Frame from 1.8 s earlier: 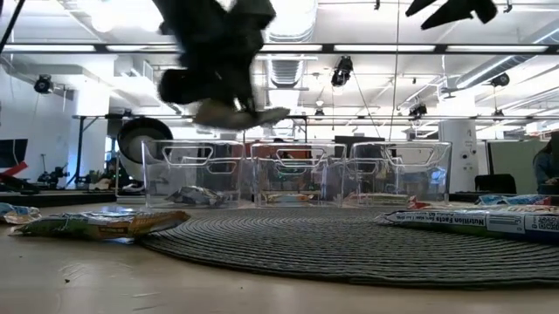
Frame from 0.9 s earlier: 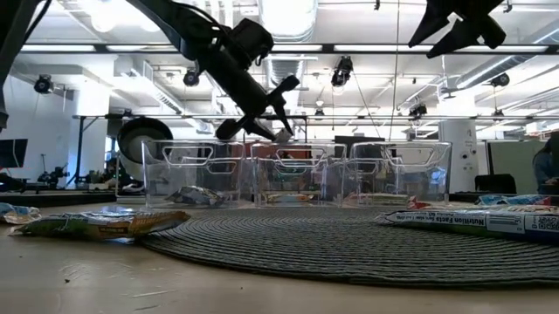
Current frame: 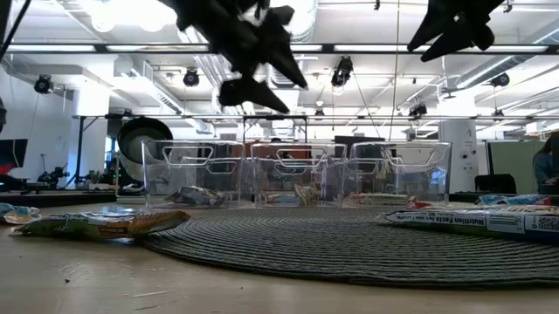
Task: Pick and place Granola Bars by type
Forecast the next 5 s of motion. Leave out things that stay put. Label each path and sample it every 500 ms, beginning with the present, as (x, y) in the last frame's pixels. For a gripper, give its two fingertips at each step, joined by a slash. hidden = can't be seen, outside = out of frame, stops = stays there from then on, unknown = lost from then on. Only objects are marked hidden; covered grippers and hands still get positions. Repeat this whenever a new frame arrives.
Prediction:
blue and red granola bar: (514, 201) (514, 201) (514, 201) (514, 201) (514, 201) (513, 202) (502, 202) (494, 201) (476, 176) (433, 112) (390, 49)
green and navy granola bar with white label: (487, 224) (487, 224) (487, 224) (487, 224) (487, 224) (487, 224) (481, 224) (476, 224) stops
robot's left gripper: (287, 108)/(303, 87) (173, 133)/(161, 115) (128, 148)/(94, 133) (133, 152)/(116, 141) (111, 168)/(88, 160) (103, 169)/(81, 164) (114, 162)/(98, 159) (114, 162)/(97, 159) (116, 163)/(100, 161) (117, 163)/(102, 161) (119, 162)/(105, 160)
robot's right gripper: (409, 51)/(420, 60) (388, 84)/(394, 93) (435, 107)/(427, 119) (503, 176)/(517, 184) (486, 169)/(524, 178) (468, 187)/(518, 195) (471, 200)/(525, 206) (466, 186)/(519, 190) (467, 216)/(519, 218) (499, 212)/(516, 212) (382, 57)/(388, 63)

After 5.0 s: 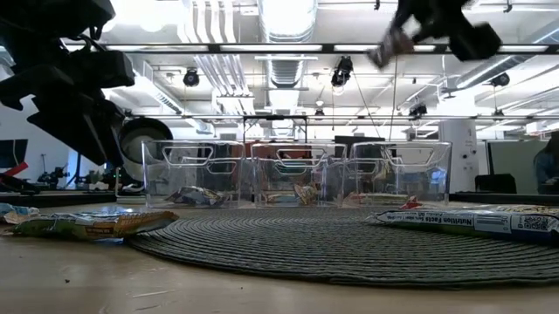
blue and red granola bar: (390, 49) (378, 98) (367, 147) (356, 195) stops
blue and red granola bar: (490, 211) (490, 211) (490, 211) (490, 211) (490, 211) (490, 211) (490, 211) (490, 211) (490, 211) (485, 201) (457, 153)
robot's left gripper: (119, 162)/(105, 160) (122, 160)/(111, 157) (121, 162)/(116, 156) (120, 163)/(117, 156) (125, 160)/(119, 154) (127, 159)/(117, 152) (100, 171)/(82, 162) (89, 190)/(75, 178) (136, 160)/(103, 152) (153, 150)/(123, 141) (147, 155)/(116, 148)
robot's right gripper: (382, 57)/(388, 63) (395, 39)/(398, 45) (381, 137)/(388, 141) (378, 119)/(397, 123) (431, 98)/(445, 109) (445, 153)/(472, 172) (439, 181)/(461, 190) (451, 146)/(466, 155) (483, 179)/(481, 184) (477, 220)/(490, 225) (460, 226)/(477, 221)

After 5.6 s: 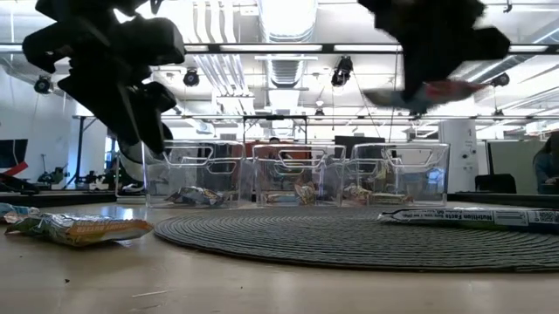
blue and red granola bar: (425, 95) (412, 129) (399, 164) (387, 198) stops
green and navy granola bar with white label: (479, 219) (479, 219) (479, 219) (479, 219) (479, 219) (479, 219) (472, 217) (459, 218) (456, 218) (456, 218) (427, 190)
robot's left gripper: (159, 151)/(138, 143) (185, 130)/(181, 108) (191, 128)/(198, 103) (196, 129)/(201, 110) (173, 130)/(169, 113) (152, 94)/(155, 74) (151, 94)/(154, 73) (151, 93)/(154, 71) (152, 92)/(155, 70) (151, 95)/(153, 75) (147, 107)/(149, 87)
robot's right gripper: (410, 107)/(417, 110) (380, 117)/(387, 117) (358, 122)/(375, 124) (394, 101)/(397, 114) (465, 174)/(458, 177) (469, 205)/(466, 206) (454, 219)/(455, 217) (427, 173)/(427, 173) (420, 134)/(421, 140) (445, 180)/(430, 185) (447, 233)/(448, 228)

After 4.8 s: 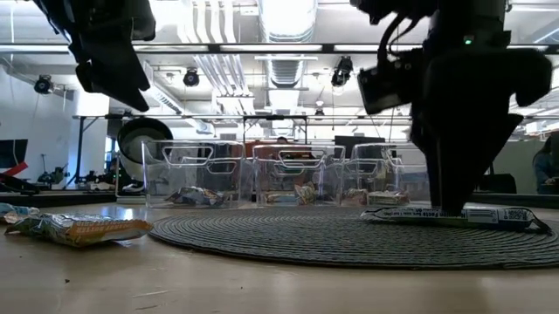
green and navy granola bar with white label: (456, 218) (385, 149) (314, 80) (245, 124) (192, 183) (199, 189) stops
light blue and orange granola bar: (12, 214) (12, 214) (12, 214) (12, 214) (12, 214) (12, 214) (12, 214) (12, 214) (12, 214) (12, 214) (82, 162)
robot's left gripper: (146, 106)/(148, 87) (149, 105)/(149, 86) (147, 106)/(146, 86) (126, 100)/(120, 72) (118, 79)/(111, 44) (58, 112)/(24, 82) (35, 171)/outside (26, 209)/outside (22, 229)/outside (12, 232)/outside (98, 182)/(84, 179)
robot's right gripper: (446, 212)/(436, 209) (447, 227)/(449, 226) (341, 111)/(347, 117) (226, 77)/(229, 83) (208, 98)/(225, 113) (270, 60)/(282, 71) (306, 95)/(316, 100) (300, 89)/(312, 94) (302, 83)/(314, 88) (318, 37)/(334, 39) outside/(363, 4)

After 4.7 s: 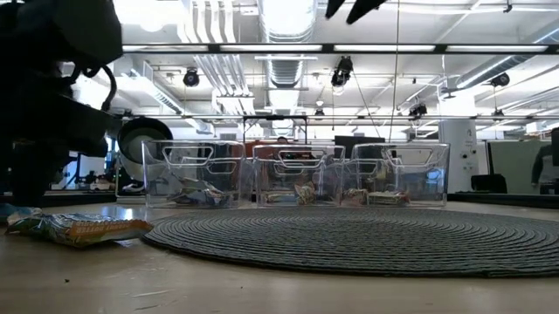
light blue and orange granola bar: (12, 214) (142, 135) (293, 106) (299, 152) (286, 192) stops
robot's left gripper: (19, 226)/outside (188, 123)/(186, 114) (289, 101)/(294, 92) (286, 132)/(296, 124) (286, 130)/(294, 124) (218, 115)/(205, 108) (123, 163)/(90, 159) (114, 164)/(81, 156) (128, 150)/(95, 143) (121, 130)/(81, 124) (108, 126)/(62, 117)
robot's right gripper: (328, 20)/(345, 25) outside/(367, 1) outside/(385, 0) outside/(389, 2) (370, 0)/(389, 4) (359, 16)/(375, 20) (346, 39)/(363, 42) (338, 45)/(355, 49) (336, 33)/(353, 40) (340, 12)/(358, 23) (341, 7)/(360, 21)

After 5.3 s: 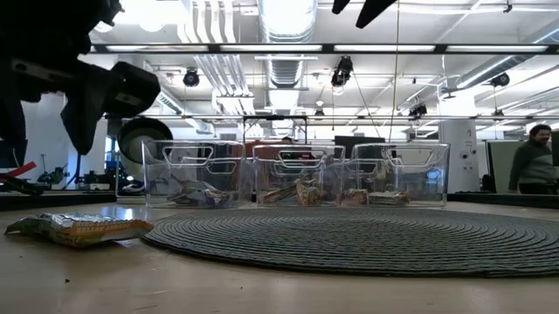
orange and green foil granola bar: (79, 229) (79, 229) (79, 229) (79, 229) (82, 229) (94, 202) (137, 154) (212, 122) (273, 104) (281, 139) (289, 144)
robot's left gripper: (81, 146)/(25, 138) (85, 188)/(29, 188) (107, 184)/(55, 181) (106, 196)/(34, 196) (94, 238)/(20, 250) (91, 233)/(53, 238) (148, 128)/(135, 112) (259, 16)/outside (274, 109)/(276, 98) (279, 139)/(287, 132) (281, 138)/(293, 130)
robot's right gripper: (338, 15)/(358, 27) (338, 18)/(358, 30) (340, 20)/(358, 31) (339, 21)/(358, 32) (339, 21)/(358, 32) (339, 12)/(358, 22) outside/(367, 3) outside/(369, 11) (351, 4)/(373, 13) (356, 8)/(377, 16) (357, 5)/(379, 13)

